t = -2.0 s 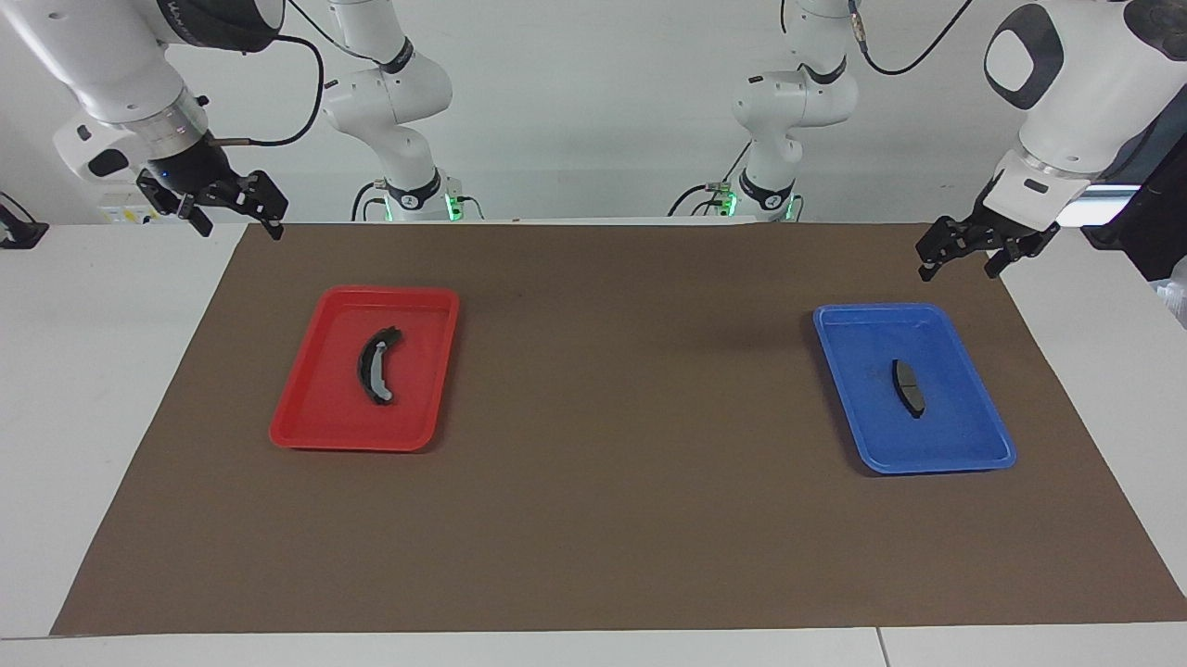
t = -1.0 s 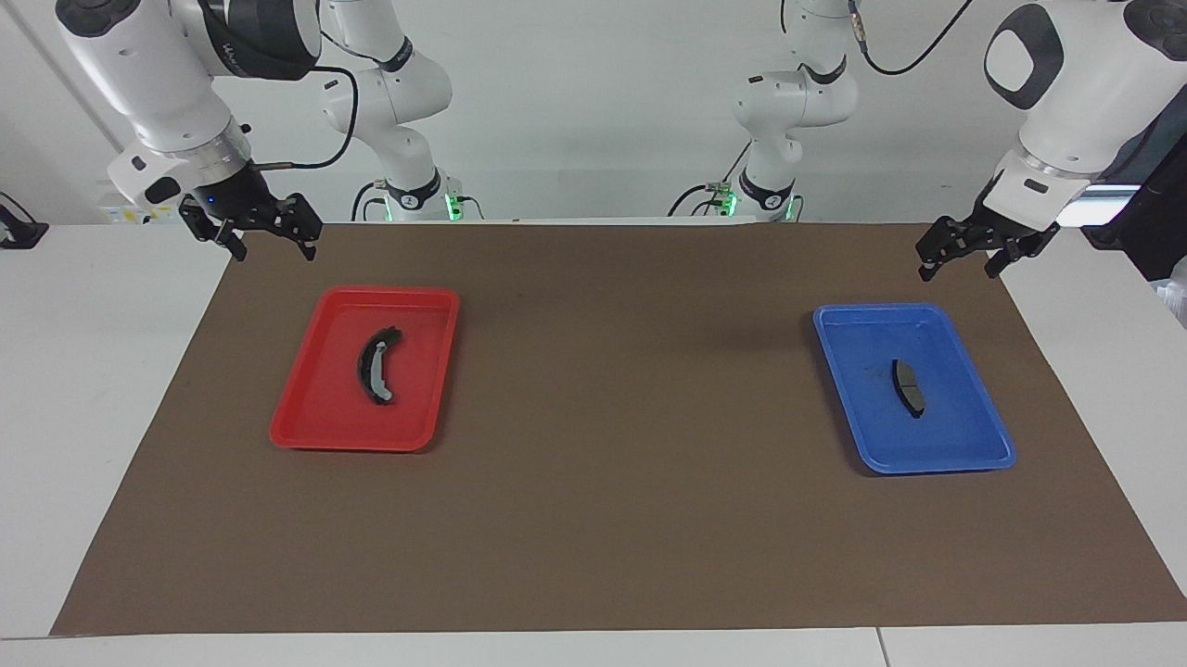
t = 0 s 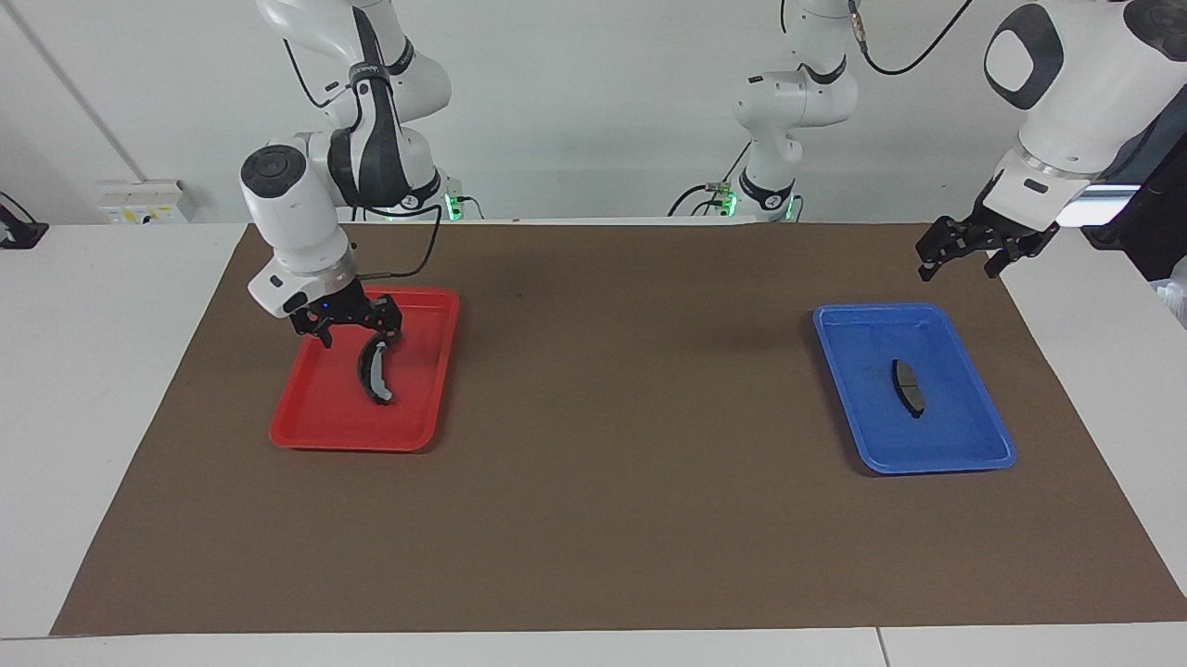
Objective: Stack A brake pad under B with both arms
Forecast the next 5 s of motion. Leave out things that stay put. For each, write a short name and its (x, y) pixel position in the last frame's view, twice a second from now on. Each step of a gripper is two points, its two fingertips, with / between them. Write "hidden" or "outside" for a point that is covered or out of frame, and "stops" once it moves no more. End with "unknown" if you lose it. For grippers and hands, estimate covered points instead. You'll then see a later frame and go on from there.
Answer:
curved grey brake shoe: (377, 365) (377, 365) (377, 365) (377, 365) (377, 364) (370, 352) (370, 339) stops
small dark brake pad: (909, 387) (909, 387) (909, 387) (909, 387) (909, 387) (909, 387) (909, 386) (885, 380) (793, 380) (698, 377) (649, 376)
robot's left gripper: (932, 274)/(993, 270) (929, 305)/(988, 301) (916, 336)/(972, 336) (907, 360)/(960, 362) (894, 378)/(945, 380) (890, 391)/(938, 392) (896, 388)/(923, 387) (897, 375)/(917, 374) (803, 377)/(825, 376) (680, 375)/(701, 374) (631, 376)/(651, 375)
robot's right gripper: (330, 344)/(385, 342) (336, 360)/(389, 356) (345, 369)/(396, 366) (347, 374)/(395, 369) (361, 375)/(384, 372) (355, 364)/(380, 361) (355, 344)/(381, 340) stops

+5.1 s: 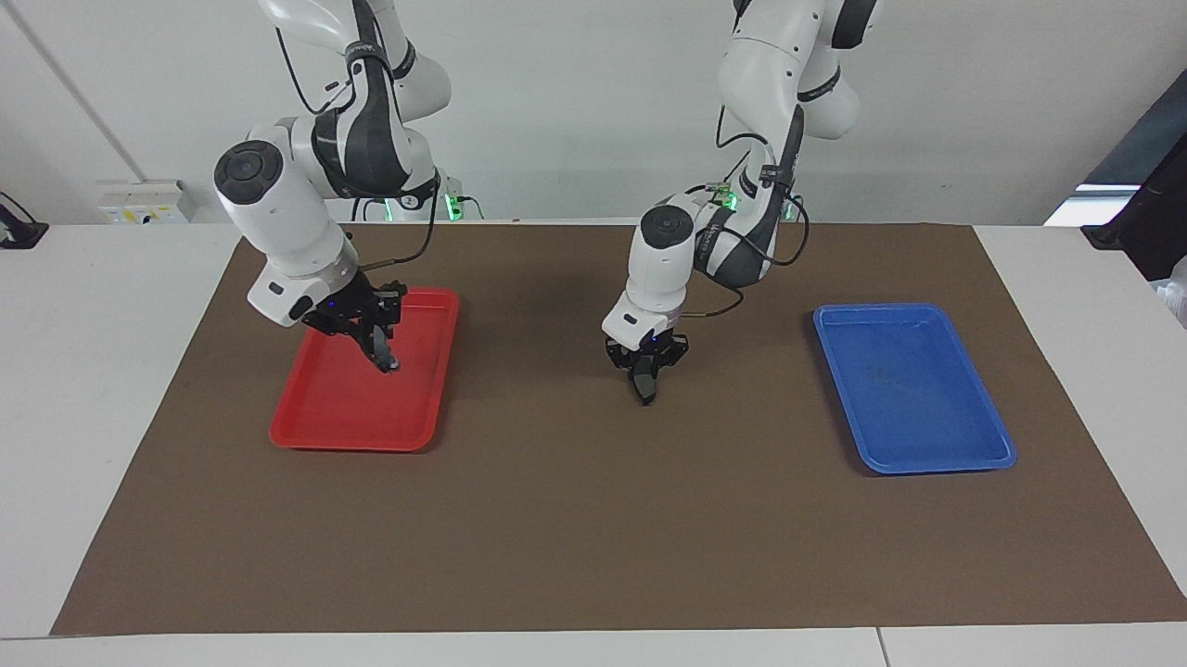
curved grey brake shoe: (378, 333) (379, 333) (414, 331) (543, 327) (639, 353) (652, 368) (646, 372) stops
robot's left gripper: (630, 377)/(651, 376) (621, 376)/(659, 374) (696, 388)/(746, 381) (832, 360)/(886, 353) (940, 299)/(997, 291) (969, 266)/(1024, 258) (956, 270)/(1011, 263) (939, 271)/(997, 264) stops
robot's right gripper: (362, 340)/(387, 335) (362, 340)/(387, 335) (397, 338)/(423, 334) (522, 331)/(548, 327) (623, 363)/(646, 358) (634, 381)/(656, 376) (627, 385)/(649, 380) (622, 383)/(643, 378) (619, 382)/(645, 376) (595, 372)/(647, 362) (389, 315)/(451, 322)

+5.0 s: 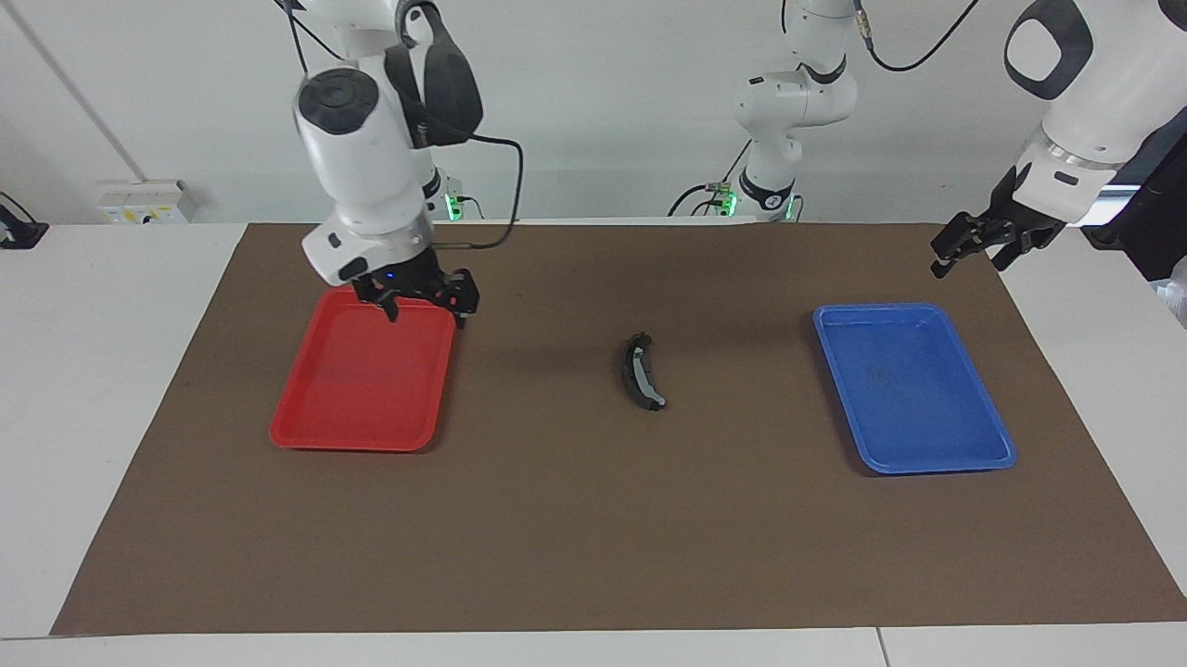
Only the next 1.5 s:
robot's right gripper: (393, 317)/(455, 323) (235, 250)/(301, 252) (202, 229)/(267, 231) (205, 231)/(272, 233)

